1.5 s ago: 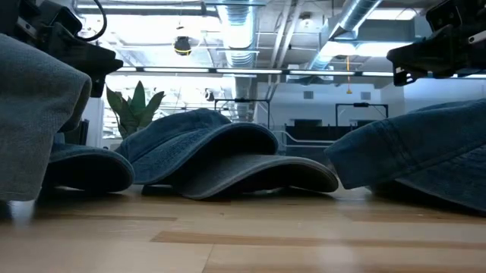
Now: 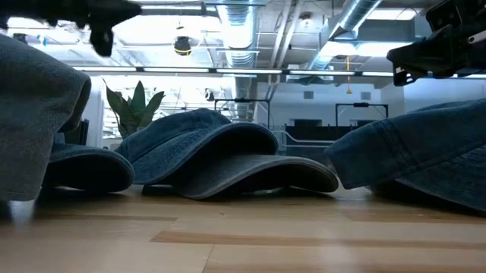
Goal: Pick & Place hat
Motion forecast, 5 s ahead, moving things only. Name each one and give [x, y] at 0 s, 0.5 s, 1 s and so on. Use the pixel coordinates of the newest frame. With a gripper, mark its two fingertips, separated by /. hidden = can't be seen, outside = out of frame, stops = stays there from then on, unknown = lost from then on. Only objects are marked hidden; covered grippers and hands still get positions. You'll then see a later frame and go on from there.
gray baseball cap: [15, 114] [15, 114] [15, 114] [15, 114] [15, 114] [13, 109] [9, 98] [4, 87] hidden [20, 47] [110, 25]
blue denim cap: [57, 162] [57, 162] [57, 162] [57, 162] [57, 162] [54, 161] [48, 160] [42, 159] [29, 159] [26, 159] [30, 159]
robot's left gripper: [147, 8]/[147, 8] outside [150, 7]/[150, 7] outside outside outside [52, 106]/[42, 89] [9, 94]/outside outside outside outside

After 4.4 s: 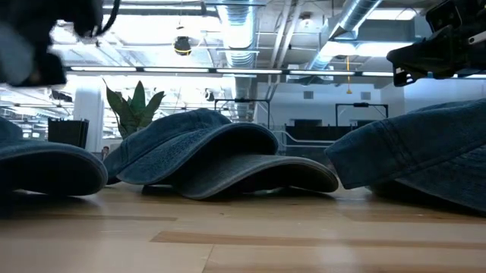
gray baseball cap: [4, 55] [84, 19] [217, 48] [214, 86] [205, 118] [193, 130] [187, 134] [181, 137] stops
robot's left gripper: outside outside outside [217, 49]/[217, 49] [218, 72]/[218, 72] [188, 105]/[191, 104] [181, 106]/[188, 107] [188, 91]/[195, 92] [224, 62]/[230, 57] [208, 65]/[217, 56] [178, 97]/[187, 88]

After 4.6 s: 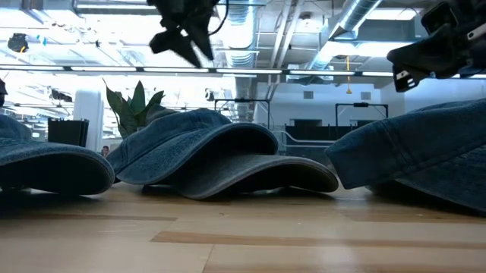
blue denim cap: [433, 155] [433, 155] [433, 155] [433, 155] [433, 155] [441, 157] [390, 110] [330, 68] [304, 95] [304, 122] [308, 140]
robot's left gripper: [200, 71]/[209, 64] [170, 95]/[178, 86] [150, 72]/[156, 61] [154, 68]/[159, 58] [158, 65]/[164, 54] [160, 63]/[165, 52] [165, 57]/[170, 46] [173, 46]/[178, 37] stops
robot's right gripper: [387, 58]/[387, 58] [377, 38]/[377, 38] [356, 54]/[356, 54] [431, 58]/[434, 70] [425, 91]/[431, 119] [434, 129]/[436, 138] [397, 35]/[397, 35] [344, 24]/[344, 24] [314, 67]/[314, 67] [314, 93]/[314, 93] [320, 117]/[321, 119]

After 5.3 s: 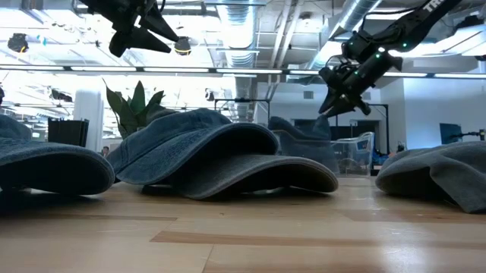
blue denim cap: [190, 147] [190, 147] [190, 147] [190, 148] [192, 152] [194, 156] [225, 101] [250, 22] [273, 2] hidden hidden
gray baseball cap: [240, 170] [240, 170] [240, 170] [240, 170] [242, 170] [245, 170] [253, 168] stops
robot's left gripper: [172, 49]/[178, 40] [174, 47]/[179, 36] [198, 47]/[205, 33] [141, 86]/[152, 74] [124, 142]/[134, 138] [134, 184]/[136, 185] [190, 58]/[190, 58] outside outside outside outside
robot's right gripper: [320, 113]/[325, 116] [329, 60]/[337, 72] [359, 46]/[363, 60] [355, 51]/[356, 64] [359, 49]/[358, 63] [357, 48]/[358, 63] [346, 54]/[348, 68] [305, 41]/[302, 64] [282, 19]/[271, 43] outside outside

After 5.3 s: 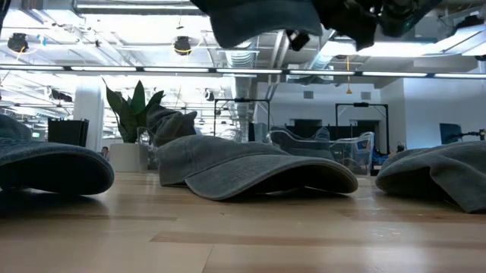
blue denim cap: [254, 8] [282, 32] [307, 52] [324, 74] [294, 108] [298, 124] [302, 127] stops
robot's left gripper: outside [237, 7]/[247, 1] [262, 20]/[272, 12] [273, 76]/[276, 73] [231, 76]/[234, 73] [223, 74]/[225, 71] [224, 72]/[227, 70] [222, 75]/[229, 67] [212, 55]/[226, 39] [163, 94]/[186, 83] [166, 148]/[192, 142]
robot's right gripper: outside [322, 20]/[322, 21] [340, 49]/[340, 49] [321, 52]/[321, 52] [294, 90]/[294, 90] [312, 123]/[312, 124] [317, 126]/[319, 128] [323, 74]/[328, 81] [336, 39]/[339, 53] [349, 27]/[349, 49] [358, 17]/[355, 41]

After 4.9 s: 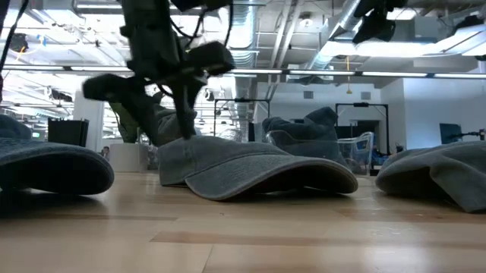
gray baseball cap: [181, 137] [181, 137] hidden hidden hidden hidden hidden hidden hidden hidden [207, 135]
gray baseball cap: [253, 168] [303, 173] [273, 156] [223, 133] [173, 111] [160, 115] [145, 118] [140, 117] [141, 117] stops
gray baseball cap: [446, 174] [446, 174] [452, 174] [458, 174] [465, 174] stops
robot's left gripper: [158, 144]/[185, 139] [222, 181]/[243, 173] [266, 119]/[267, 119] [249, 37]/[249, 37] [189, 43]/[189, 43] [159, 62]/[159, 62] [138, 55]/[138, 55] [122, 58]/[122, 58] [127, 57]/[127, 57] [132, 57]/[132, 57] [138, 54]/[138, 54]
robot's right gripper: [356, 19]/[354, 42] [363, 11]/[359, 36] [375, 25]/[372, 46] [374, 33]/[373, 50] [344, 66]/[347, 76] [267, 62]/[269, 75] [202, 94]/[202, 93] [185, 123]/[183, 113] [202, 78]/[203, 78] [205, 73]/[205, 73] [228, 111]/[230, 112]

